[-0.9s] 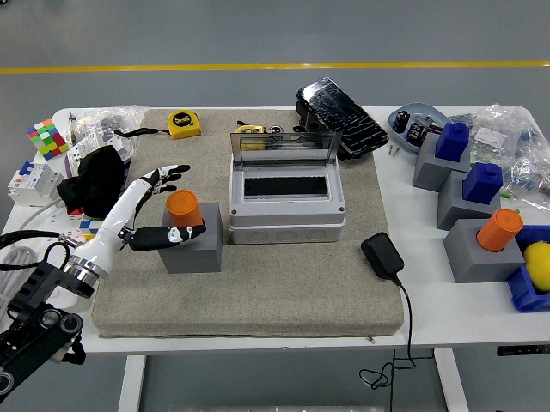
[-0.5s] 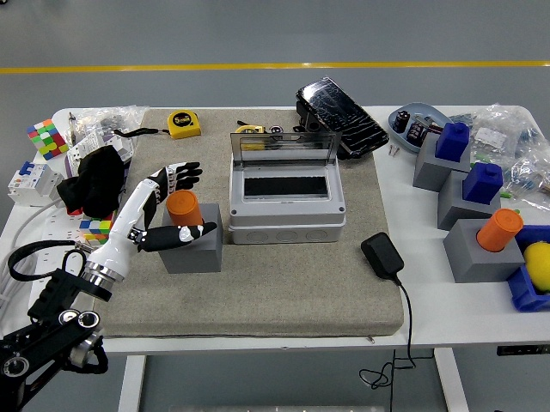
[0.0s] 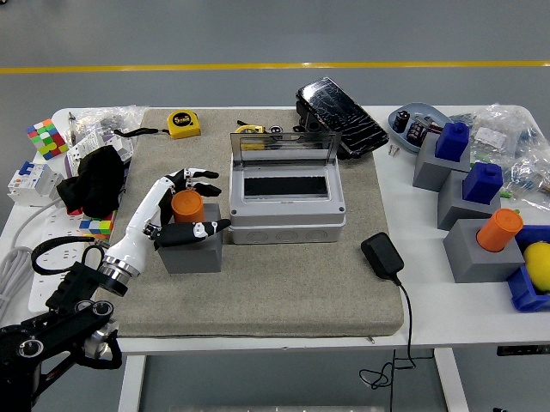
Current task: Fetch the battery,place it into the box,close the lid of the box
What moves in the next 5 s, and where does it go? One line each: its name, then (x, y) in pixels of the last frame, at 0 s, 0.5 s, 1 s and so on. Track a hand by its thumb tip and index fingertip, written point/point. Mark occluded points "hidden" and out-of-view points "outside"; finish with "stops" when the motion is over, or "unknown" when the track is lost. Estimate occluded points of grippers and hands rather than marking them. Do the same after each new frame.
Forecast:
orange cylinder battery: (189, 213) (189, 213) (189, 209) (221, 185) (279, 186) (294, 180) (290, 179) (280, 184) (273, 187) (273, 187) (278, 189)
left robot hand: (229, 222)/(217, 175) (230, 219)/(216, 186) (233, 207)/(209, 204) (266, 197)/(243, 186) (317, 219)/(310, 194) (324, 210)/(322, 187) (320, 207)/(321, 180) (342, 181)/(332, 134) (335, 171)/(318, 121) (288, 191)/(270, 159) (283, 215)/(260, 183)

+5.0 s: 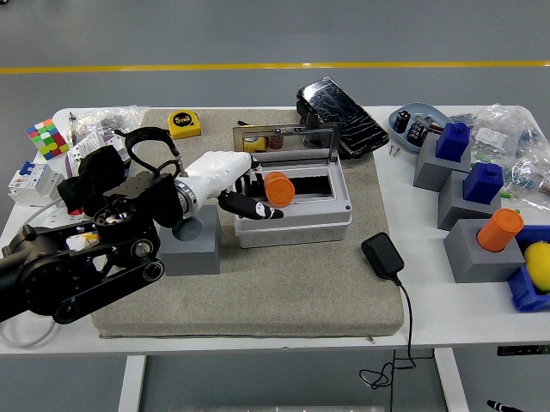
grey box with transparent hinged lid: (292, 189) (292, 191) (291, 192) (293, 196) (297, 201) stops
left robot hand: (283, 215)/(260, 183) (315, 180)/(294, 148) (321, 158)/(304, 118) (312, 183)/(303, 138) (321, 205)/(309, 161) (326, 208)/(312, 166) (314, 173)/(299, 131) (193, 94)/(175, 68) (88, 74)/(71, 62) (69, 75)/(52, 65) (87, 93)/(69, 82)

